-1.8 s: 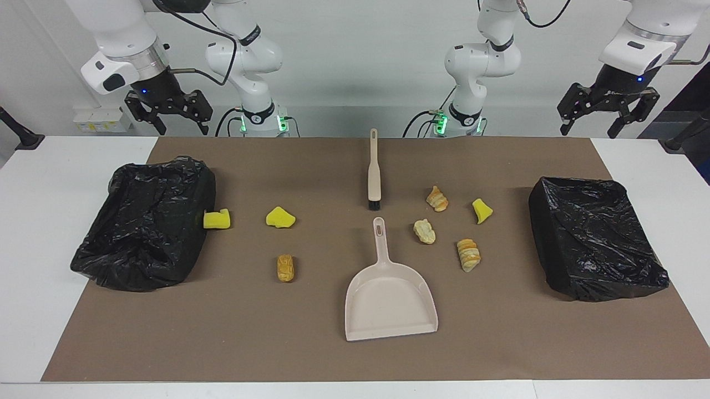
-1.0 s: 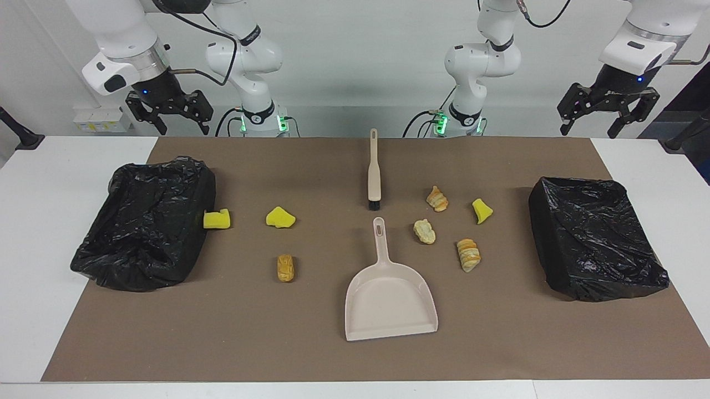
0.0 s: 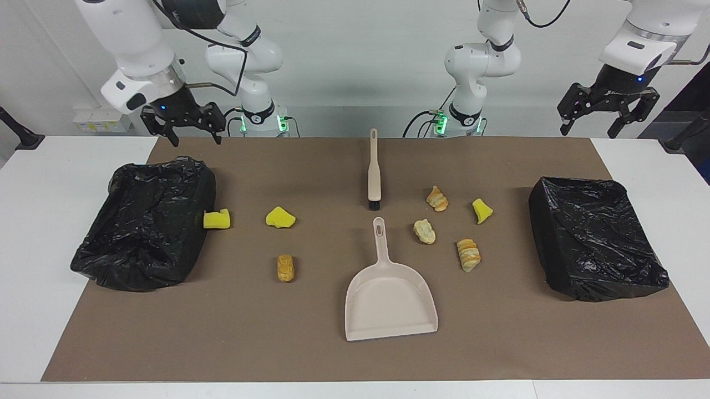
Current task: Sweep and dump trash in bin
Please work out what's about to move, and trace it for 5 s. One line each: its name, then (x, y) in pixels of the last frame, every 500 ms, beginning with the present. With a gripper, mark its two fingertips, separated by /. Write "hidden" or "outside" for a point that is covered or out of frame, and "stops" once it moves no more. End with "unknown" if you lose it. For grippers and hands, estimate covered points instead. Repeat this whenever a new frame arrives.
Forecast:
beige dustpan: (389, 294) (389, 294) (389, 294) (389, 294) (389, 294) (389, 294) (389, 294) (387, 294) (384, 296) (383, 295) (372, 274)
beige hand brush: (374, 173) (374, 173) (374, 173) (374, 173) (374, 173) hidden hidden hidden hidden hidden (443, 197)
robot's left gripper: (566, 133)/(611, 135) (566, 133)/(611, 135) (566, 133)/(610, 135) (540, 127)/(583, 132) (446, 109)/(481, 114) (397, 123)/(426, 127) (367, 137)/(393, 140) (360, 150)/(384, 153) (367, 155)/(375, 155) (384, 157)/(391, 157) (435, 174)/(443, 172)
robot's right gripper: (178, 143)/(217, 141) (213, 170)/(251, 167) (255, 186)/(291, 185) (298, 196)/(333, 196) (331, 197)/(365, 199) (351, 210)/(383, 212) (364, 231)/(391, 232) (368, 238)/(387, 239) (371, 241)/(382, 240) (357, 241)/(368, 238) (323, 221)/(334, 215)

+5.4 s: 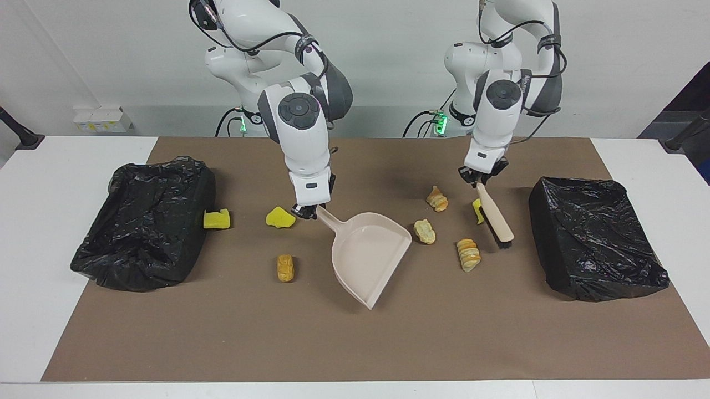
beige dustpan: (366, 253) (362, 227) (363, 218) stops
beige hand brush: (493, 213) (501, 207) (478, 204) (436, 206) (397, 205) (410, 194) (425, 185) (415, 187) (404, 204) (454, 233) (489, 252)
small brown croissant: (437, 199) (437, 199) (431, 198) (420, 197) (412, 196) (410, 196) (409, 196) (401, 197) (377, 201) stops
pale pastry piece: (424, 231) (424, 231) (424, 231) (409, 229) (369, 224) (358, 223) stops
yellow and green sponge wedge: (481, 209) (482, 208) (463, 205) (424, 204) (379, 207) (368, 209) stops
robot's left gripper: (473, 186)/(481, 184) (485, 183)/(492, 180) (462, 180)/(469, 177) (424, 190)/(432, 188) (388, 181)/(395, 182) (398, 168)/(406, 168) (418, 155)/(425, 152) (393, 171)/(400, 168) (377, 177)/(385, 176) (437, 202)/(445, 202) (485, 226)/(494, 226)
robot's right gripper: (313, 218)/(321, 209) (310, 207)/(313, 197) (318, 213)/(318, 204) stops

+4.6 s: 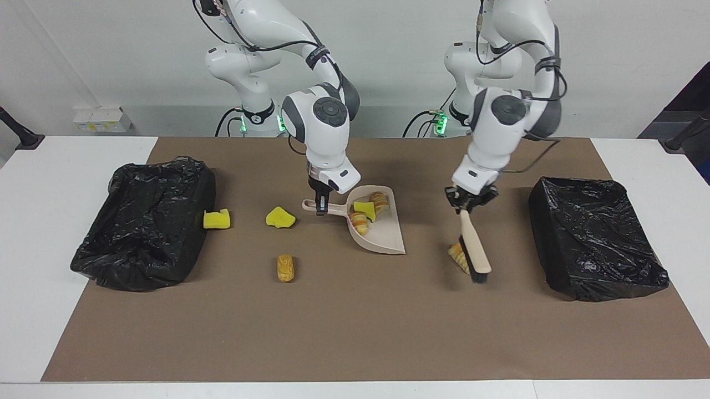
beige dustpan: (368, 217) (368, 217) (368, 217) (368, 217) (368, 217) (366, 218) (357, 226) (353, 224) (332, 226) (297, 214) (257, 201)
beige hand brush: (473, 244) (494, 255) (448, 231) (412, 211) (408, 201) (412, 188) (396, 165) (380, 156) stops
small brown croissant: (378, 202) (378, 202) (378, 202) (378, 201) (378, 201) (376, 203) (369, 208) (364, 206) (346, 207) (316, 194) (281, 182)
pale pastry piece: (358, 223) (358, 223) (358, 223) (358, 223) (358, 223) (356, 224) (347, 230) (343, 228) (322, 230) (285, 217) (244, 203)
large striped croissant: (463, 258) (463, 258) (427, 241) (396, 225) (384, 219) (383, 221) (375, 228) (372, 226) (352, 228) (317, 217) (278, 205)
yellow and green sponge wedge: (364, 209) (364, 209) (364, 209) (362, 208) (361, 207) (360, 209) (352, 215) (348, 213) (328, 214) (294, 200) (255, 186)
robot's left gripper: (455, 211)/(464, 211) (484, 223)/(493, 223) (443, 201)/(452, 201) (395, 177)/(403, 178) (403, 176)/(411, 176) (406, 164)/(414, 163) (386, 144)/(394, 143) (371, 135)/(378, 134) (369, 135)/(380, 134) (371, 148)/(398, 148) (429, 155)/(464, 161)
robot's right gripper: (320, 215)/(320, 206) (320, 215)/(320, 206) (320, 215)/(320, 206) (320, 215)/(320, 206) (320, 215)/(320, 206) (319, 215)/(319, 206) (309, 220)/(310, 211) (303, 219)/(304, 209) (283, 222)/(284, 212) (247, 206)/(250, 195) (189, 182)/(195, 171)

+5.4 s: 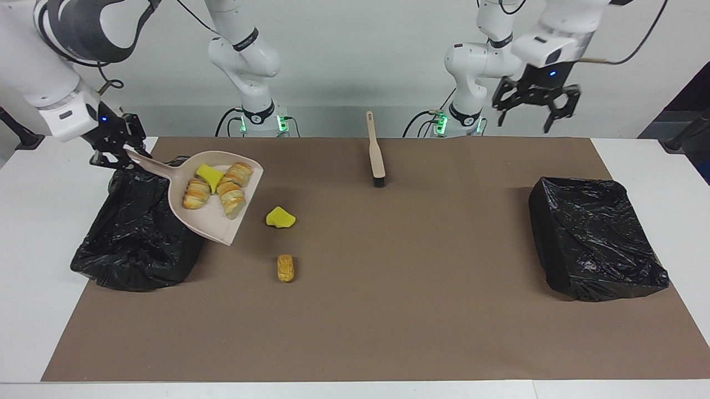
beige dustpan: (207, 193) (162, 187) (118, 183) (93, 175) (97, 170) (108, 160) (149, 171) (198, 200) (253, 231) (310, 252) (367, 271)
small brown croissant: (237, 175) (198, 173) (165, 180) (161, 190) (164, 191) (164, 191) hidden (164, 191) stops
pale pastry piece: (196, 194) (152, 186) (120, 189) (126, 198) (144, 208) stops
large striped croissant: (231, 199) (186, 195) (162, 197) (171, 202) (174, 204) (174, 204) hidden hidden (174, 204) stops
yellow and green sponge wedge: (210, 176) (169, 171) (137, 172) (134, 179) (140, 190) (136, 193) hidden (133, 193) stops
robot's left gripper: (502, 125)/(544, 130) (532, 123)/(578, 128) (539, 115)/(584, 121) stops
robot's right gripper: (141, 170)/(148, 159) (99, 158)/(107, 148) (48, 146)/(58, 137) (15, 130)/(25, 120) (22, 129)/(31, 118) (8, 92)/(18, 83) (81, 120)/(91, 112) (149, 146)/(162, 139) (217, 168)/(230, 163) (299, 199)/(311, 197) (357, 216)/(369, 215)

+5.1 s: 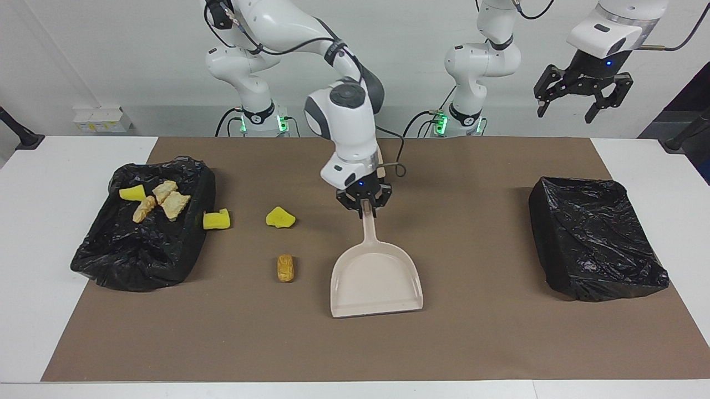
beige dustpan: (375, 274) (390, 280) stops
robot's right gripper: (363, 218)/(374, 217) (375, 227)/(396, 225) (357, 192)/(389, 192) (344, 151)/(375, 150) (352, 134)/(380, 130) (358, 114)/(386, 110) (360, 123)/(385, 120) (365, 136)/(385, 134) (367, 136)/(381, 136) (371, 135)/(378, 135) (362, 133)/(369, 134)

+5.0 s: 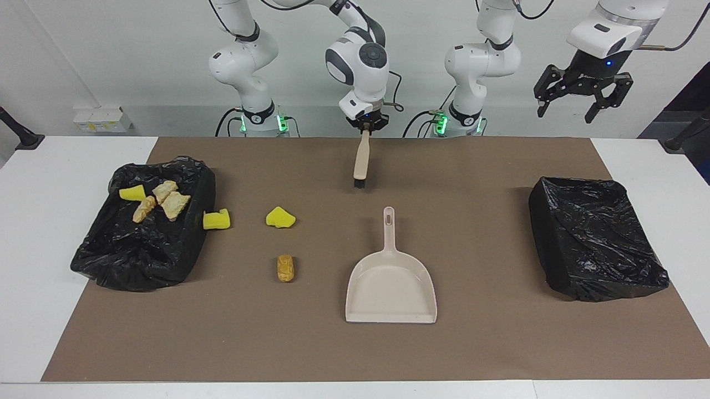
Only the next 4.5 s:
beige hand brush: (363, 154) (339, 163) (310, 181) (277, 193) (242, 196) (229, 201) (265, 204) (269, 205) (251, 204) (243, 204)
oblong yellow sponge piece: (216, 219) (216, 219) (216, 219) (216, 219) (216, 219) (222, 223) (249, 225) (260, 225) stops
robot's left gripper: (543, 115)/(587, 120) (543, 115)/(587, 120) (543, 115)/(587, 120) (543, 115)/(587, 120) (543, 115)/(587, 120) (543, 115)/(587, 120) (543, 115)/(587, 120) (514, 106)/(556, 113) (414, 142)/(449, 149) (371, 210)/(402, 213)
robot's right gripper: (362, 133)/(369, 134) (341, 137)/(349, 138) (315, 154)/(323, 156) (285, 164)/(293, 166) (245, 167)/(253, 170) (235, 175)/(242, 178) (274, 176)/(282, 178) (292, 174)/(301, 175) (256, 172)/(265, 174) (247, 173)/(255, 174)

